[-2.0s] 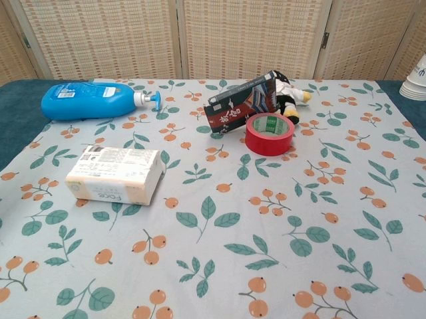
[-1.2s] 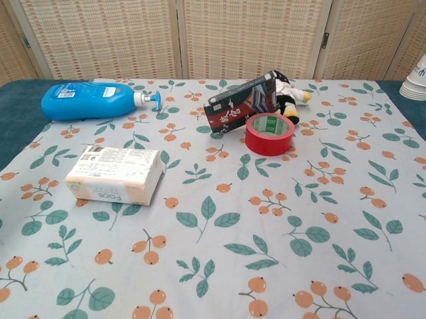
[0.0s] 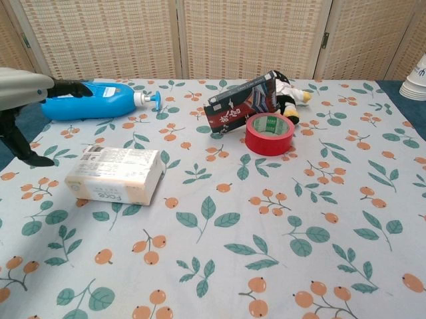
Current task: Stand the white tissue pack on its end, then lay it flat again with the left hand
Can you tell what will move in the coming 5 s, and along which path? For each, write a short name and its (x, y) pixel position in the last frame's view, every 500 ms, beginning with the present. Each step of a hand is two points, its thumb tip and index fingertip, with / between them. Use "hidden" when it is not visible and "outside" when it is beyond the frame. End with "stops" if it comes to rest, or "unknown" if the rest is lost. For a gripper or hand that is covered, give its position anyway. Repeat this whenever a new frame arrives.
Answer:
white tissue pack: (115, 175) (115, 175) (115, 175) (115, 175) (115, 175) (115, 175) (124, 161) (146, 117) (145, 106) (144, 109) (141, 112)
left robot hand: (52, 163)/(91, 94) (102, 180)/(132, 115) (121, 193)/(149, 130) (132, 200)/(164, 139) (131, 203)/(163, 144) (130, 206)/(165, 150) (141, 183)/(165, 141) (164, 133)/(180, 84) (161, 112)/(164, 66) (155, 105)/(149, 63) (148, 101)/(137, 65)

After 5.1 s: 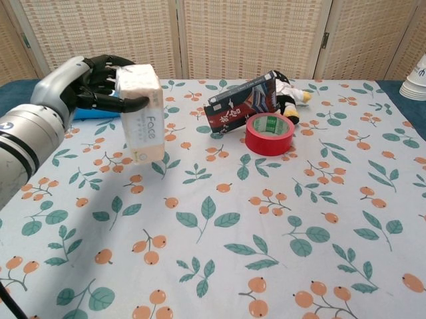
white tissue pack: (141, 112) (139, 123) (137, 139) (142, 146) stops
left robot hand: (147, 100)/(135, 66) (142, 111)/(130, 78) (140, 130)/(126, 93) (145, 139)/(125, 92) (143, 139)/(121, 84) (115, 125)/(95, 61) (107, 111)/(107, 38) (115, 119)/(131, 55) (126, 131)/(142, 74) (137, 139)/(153, 82) (145, 143)/(158, 87)

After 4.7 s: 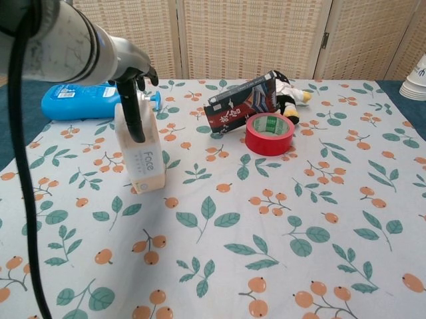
white tissue pack: (140, 146) (140, 146) (140, 146) (140, 146) (156, 131) (178, 105) (190, 90) (171, 97) (154, 108) (149, 139) (144, 155)
left robot hand: (140, 141)/(156, 84) (147, 143)/(159, 89) (140, 145)/(152, 93) (136, 145)/(148, 101) (153, 127)/(161, 87) (166, 101)/(168, 63) (165, 86)/(163, 53) (143, 101)/(139, 67) (128, 119)/(123, 79) (125, 150)/(120, 112) (121, 167)/(117, 128)

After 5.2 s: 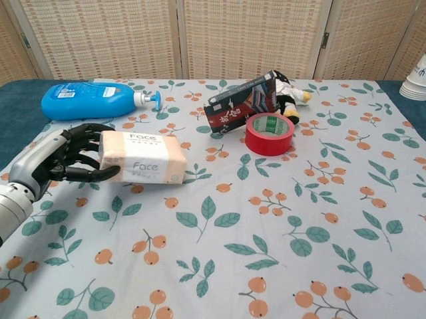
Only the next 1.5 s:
white tissue pack: (142, 158) (140, 164) (138, 170) (138, 171)
left robot hand: (119, 169)/(116, 130) (116, 179)/(109, 135) (113, 178)/(104, 122) (68, 126)/(62, 63)

